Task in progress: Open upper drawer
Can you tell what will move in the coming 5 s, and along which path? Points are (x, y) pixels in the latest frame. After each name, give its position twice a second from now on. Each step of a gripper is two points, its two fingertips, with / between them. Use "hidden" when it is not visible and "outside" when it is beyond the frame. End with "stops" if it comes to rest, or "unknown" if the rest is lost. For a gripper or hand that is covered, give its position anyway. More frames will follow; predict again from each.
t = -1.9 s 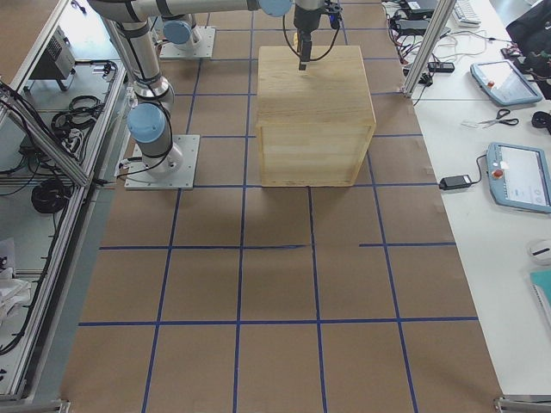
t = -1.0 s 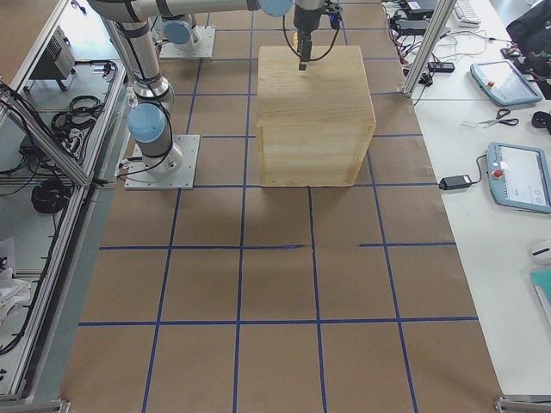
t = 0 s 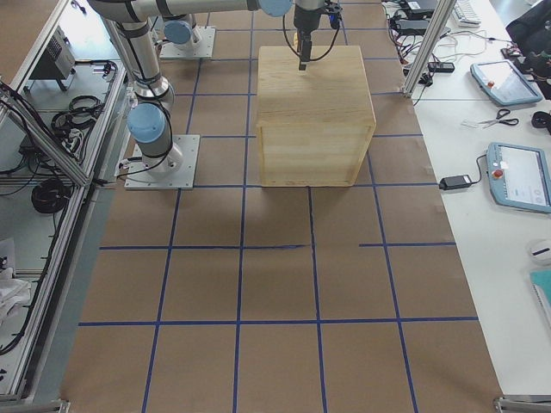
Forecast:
robot's left gripper: outside outside outside/(313, 7) (314, 24)/(317, 29) (312, 42)/(313, 48) (309, 49)/(309, 55) (307, 54)/(307, 60) (307, 57)/(307, 63) (308, 57)/(308, 64) (311, 54)/(311, 62) (312, 51)/(312, 60)

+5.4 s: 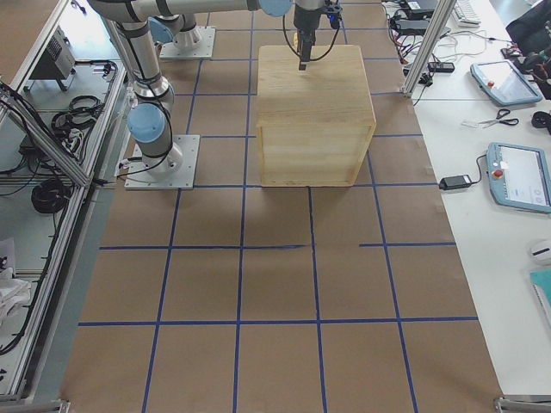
wooden upper drawer: hidden hidden hidden (310, 78) (310, 76) (310, 73) (310, 71) (310, 69) (310, 67) stops
robot's left gripper: (313, 50)/(313, 59) (315, 47)/(314, 56) (317, 43)/(315, 53) (319, 40)/(317, 51) (321, 37)/(319, 48) (323, 35)/(320, 46) (323, 34)/(321, 45) (324, 32)/(321, 43) (325, 30)/(322, 41) (326, 28)/(322, 39) (327, 26)/(323, 37)

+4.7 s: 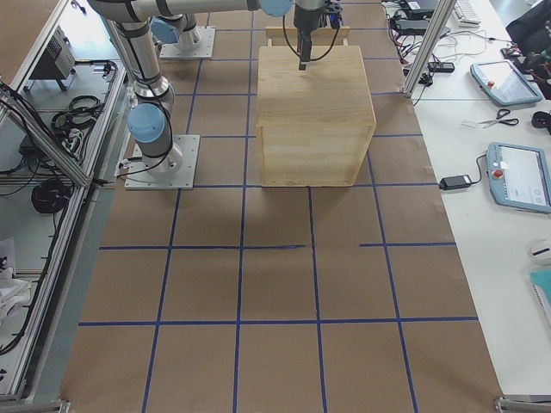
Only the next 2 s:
robot's left gripper: (326, 27)/(323, 38) (327, 25)/(323, 36) (323, 16)/(319, 27) outside outside

